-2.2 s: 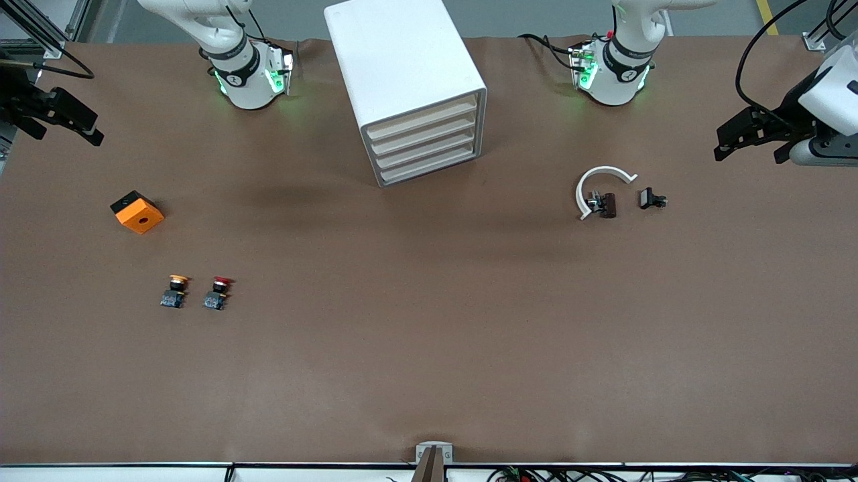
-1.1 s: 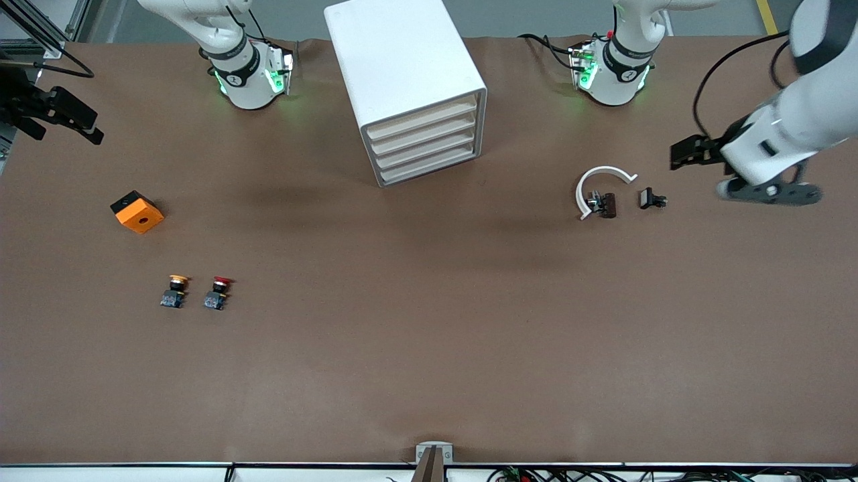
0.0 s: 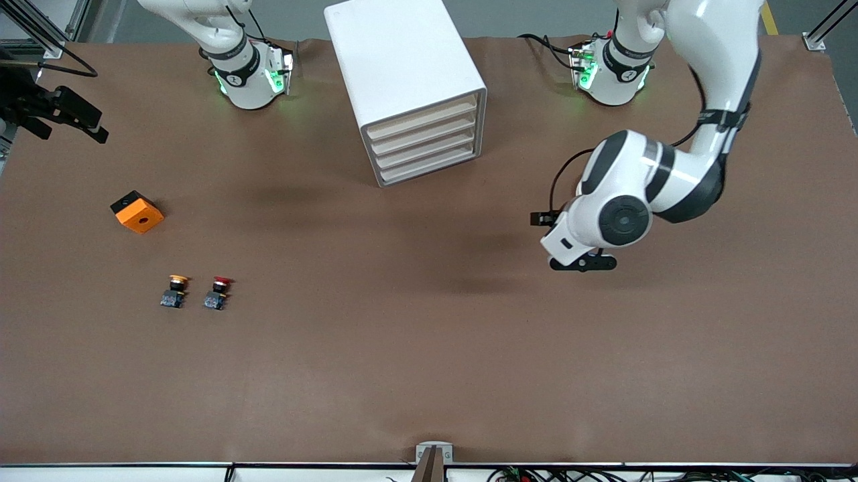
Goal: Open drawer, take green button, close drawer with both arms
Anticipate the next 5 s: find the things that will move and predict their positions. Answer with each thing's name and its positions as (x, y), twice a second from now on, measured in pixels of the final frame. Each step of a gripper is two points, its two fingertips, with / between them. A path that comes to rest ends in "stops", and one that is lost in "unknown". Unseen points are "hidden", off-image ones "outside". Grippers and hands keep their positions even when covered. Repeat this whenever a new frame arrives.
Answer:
white drawer: (418, 130) (418, 130) (418, 130) (418, 130) (418, 130) (418, 130) (418, 130) (419, 131) (419, 132) (420, 134) (425, 150)
robot's left gripper: (542, 219)/(581, 218) (518, 234)/(550, 214) (497, 240)/(517, 210) (476, 232)/(485, 199) (467, 203)/(471, 174) (461, 180)/(463, 155) (460, 158)/(461, 138) (457, 142)/(457, 132) (457, 138)/(457, 134) (460, 147)/(460, 143) (465, 165)/(465, 162)

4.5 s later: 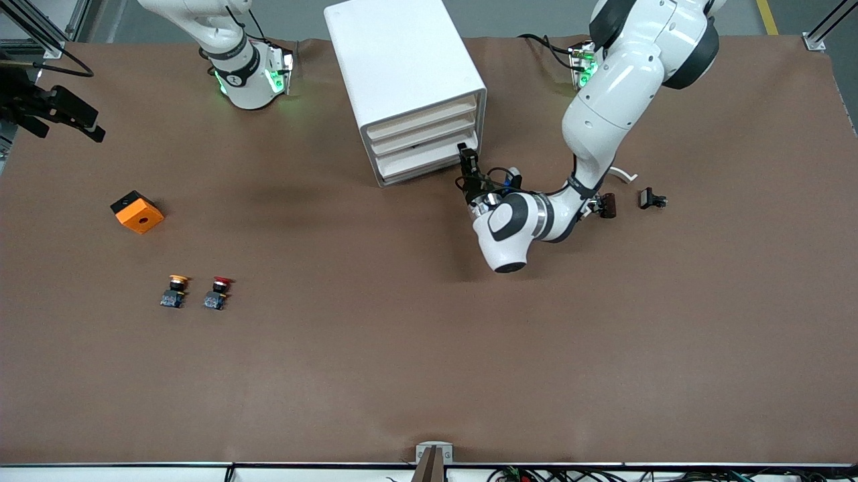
white drawer: (420, 134) (426, 151) (432, 169) (435, 177) stops
robot's left gripper: (460, 148)/(460, 144) (465, 167)/(465, 164) (472, 194)/(472, 191) (476, 214)/(477, 208) (477, 226)/(480, 204) (477, 236)/(492, 202) (498, 258)/(523, 231) (505, 286)/(532, 266) (509, 296)/(539, 281) (512, 290)/(541, 277) (524, 284)/(558, 273)
robot's right gripper: (49, 133)/(101, 137) (49, 133)/(101, 137) (44, 132)/(96, 137) (32, 127)/(85, 133) (35, 152)/(87, 157) (56, 191)/(104, 197) (58, 199)/(103, 206) (139, 192)/(179, 212) (233, 187)/(266, 214) (332, 179)/(357, 207) (383, 175)/(407, 201)

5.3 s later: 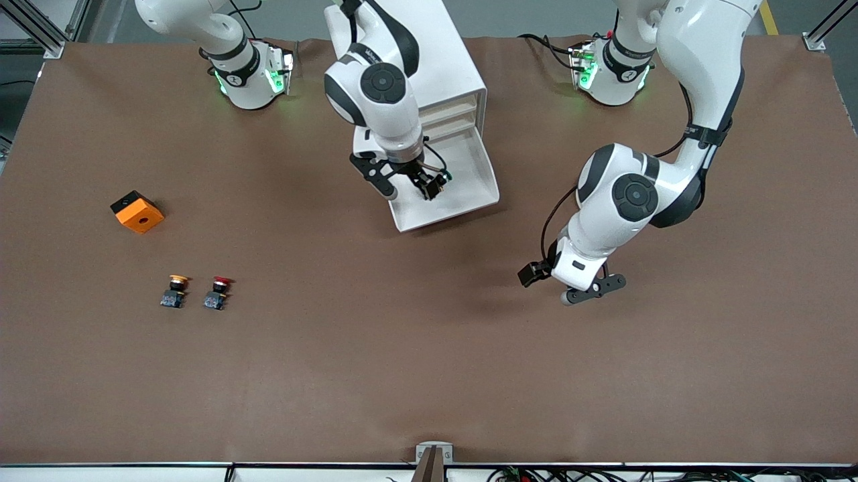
green push button: (436, 183) (436, 183) (436, 183) (436, 183) (436, 183) (428, 187) (371, 213) (294, 252) (244, 284) (250, 293) (250, 296)
robot's left gripper: (526, 283)/(560, 272) (522, 280)/(556, 270) (524, 281)/(557, 271) (523, 281)/(557, 270) (523, 281)/(556, 271) (523, 281)/(556, 271) (518, 283)/(551, 273) (491, 274)/(522, 262) (470, 247)/(501, 234) (457, 226)/(488, 212) (446, 213)/(477, 199)
robot's right gripper: (401, 171)/(426, 195) (413, 171)/(438, 194) (420, 172)/(445, 195) (419, 177)/(445, 197) (430, 185)/(442, 194) (424, 186)/(438, 195) (357, 208)/(374, 216) (279, 255)/(297, 260) (238, 285)/(256, 289) (243, 296)/(259, 300) (241, 298)/(256, 303)

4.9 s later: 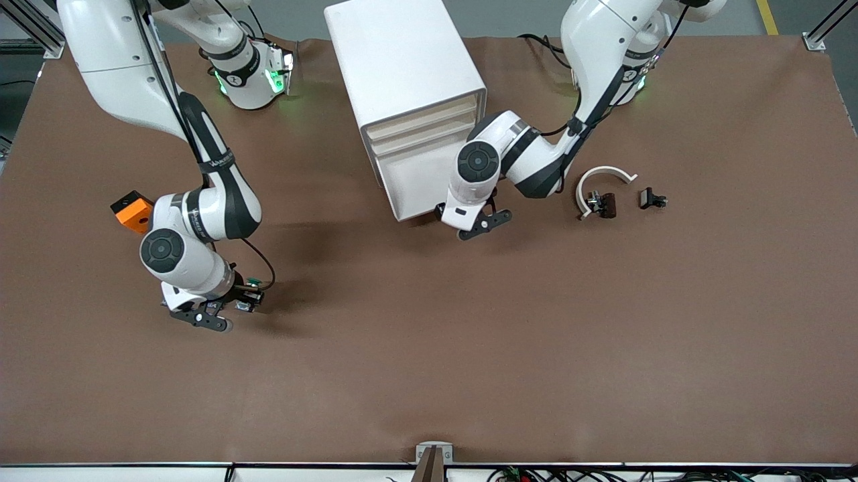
white drawer: (432, 167) (427, 154) (421, 137) (418, 130) stops
robot's left gripper: (447, 215)/(478, 200) (436, 202)/(466, 187) (424, 189)/(454, 174) (414, 178)/(442, 160) (411, 181)/(439, 162) (448, 235)/(477, 213) (531, 276)/(564, 255) (618, 229)/(661, 220) (679, 184)/(728, 182) (716, 179)/(768, 176) (715, 179)/(767, 177)
robot's right gripper: (240, 298)/(255, 302) (246, 300)/(261, 304) (235, 299)/(261, 307) (204, 286)/(242, 295) (126, 250)/(170, 256) (47, 203)/(98, 209) (20, 176)/(73, 184) (24, 192)/(78, 198) (5, 150)/(62, 158) (19, 131)/(73, 142) (25, 131)/(79, 141)

